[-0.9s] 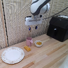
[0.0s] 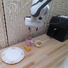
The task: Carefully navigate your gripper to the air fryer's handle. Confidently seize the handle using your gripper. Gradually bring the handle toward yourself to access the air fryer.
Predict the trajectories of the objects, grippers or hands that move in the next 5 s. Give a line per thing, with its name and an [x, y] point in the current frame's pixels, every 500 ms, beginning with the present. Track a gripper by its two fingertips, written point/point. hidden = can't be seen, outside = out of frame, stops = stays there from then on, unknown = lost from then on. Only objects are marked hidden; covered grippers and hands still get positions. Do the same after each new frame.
gripper: [37, 30]/[30, 29] [38, 31]/[32, 30] [39, 31]/[34, 30] [40, 31]/[36, 29] [43, 30]/[39, 28] [47, 30]/[42, 29] [50, 30]/[45, 29] [54, 31]/[50, 30] [57, 32]/[53, 30] [57, 32]/[53, 30] [56, 32]/[54, 32]

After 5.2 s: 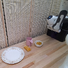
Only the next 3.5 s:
black air fryer basket with handle: [58, 32] [57, 33] [56, 33] [56, 34] [55, 34] [53, 35] [52, 36] [51, 36]
gripper: [56, 32]/[54, 32] [56, 33]/[54, 32] [54, 34]/[52, 33] [53, 35]/[51, 34] [52, 36]/[50, 35] [50, 36]/[48, 35] [48, 37]/[46, 36] [48, 36]/[45, 35]

